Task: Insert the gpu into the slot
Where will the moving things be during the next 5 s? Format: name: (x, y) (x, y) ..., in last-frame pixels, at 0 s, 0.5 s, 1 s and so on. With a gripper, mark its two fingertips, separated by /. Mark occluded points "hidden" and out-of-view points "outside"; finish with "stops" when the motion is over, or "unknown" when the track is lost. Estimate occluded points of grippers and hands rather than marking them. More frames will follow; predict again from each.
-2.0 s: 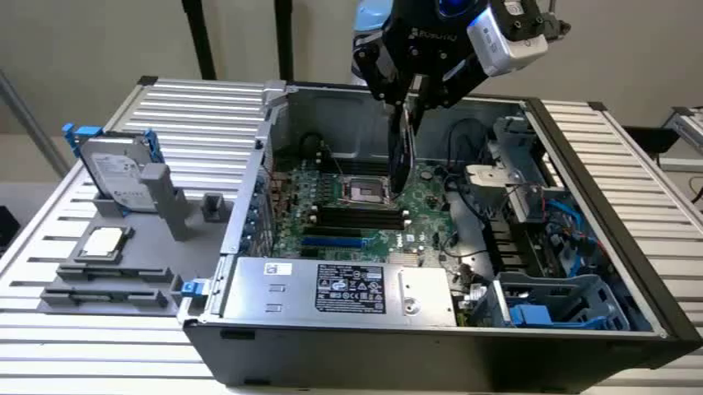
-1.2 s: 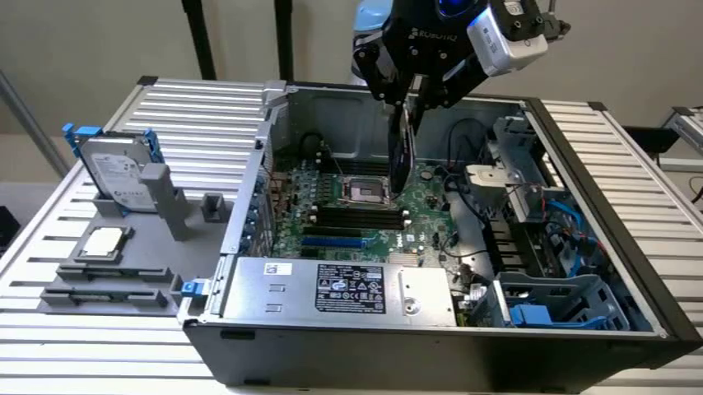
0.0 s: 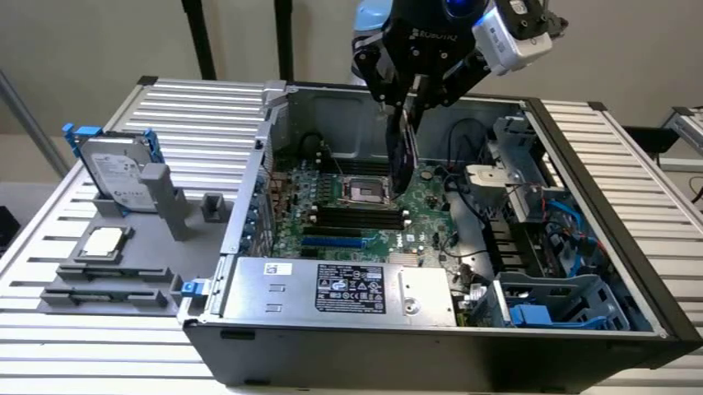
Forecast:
graphics card: (401, 146) (400, 146) (399, 147) (398, 147) (397, 148) (395, 148) (394, 149) (392, 150) (390, 151) stops
robot gripper: (399, 132)/(412, 132) (397, 133)/(411, 132) (396, 133)/(409, 132) (395, 134)/(408, 132) (395, 136)/(407, 132) (395, 137)/(407, 133) (394, 139)/(406, 134) (395, 141)/(405, 135) (395, 142)/(405, 136) stops

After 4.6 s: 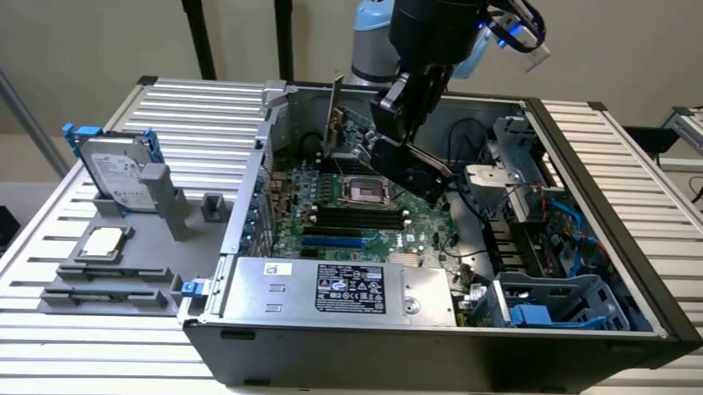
graphics card: (388, 153) (387, 154) (386, 155) (385, 156) (384, 158) (383, 160) (383, 163) (374, 166) (367, 169) (361, 173) (356, 177)
robot gripper: (395, 145)/(404, 138) (396, 147)/(404, 140) (397, 149)/(404, 141) (397, 151)/(403, 143) (400, 152)/(405, 144) (405, 153)/(408, 146) (411, 156)/(413, 148) (399, 159)/(401, 151) (389, 162)/(391, 155) (382, 168)/(384, 160) (375, 173)/(377, 166)

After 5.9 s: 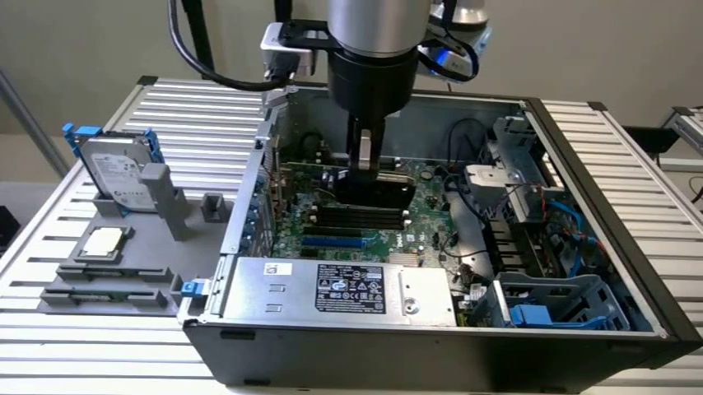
graphics card: (346, 184) (344, 189) (342, 194) (339, 200) (338, 204) (336, 207) (335, 210) (334, 213) stops
robot gripper: (362, 183)/(364, 176) (360, 189)/(362, 182) (359, 195)/(360, 188) (356, 202)/(357, 194) (354, 207)/(355, 199) (352, 211)/(354, 203) (351, 215)/(352, 208) (350, 220)/(351, 212) stops

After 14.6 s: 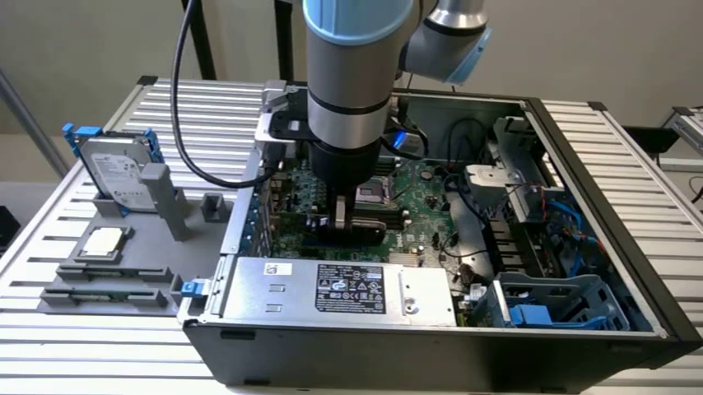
robot gripper: (339, 233)/(341, 225) (339, 234)/(341, 226) (339, 235)/(341, 227) (339, 235)/(341, 227) (339, 236)/(341, 227) (339, 235)/(341, 224) (340, 230)/(341, 216) (341, 218)/(342, 204) (342, 215)/(343, 200) stops

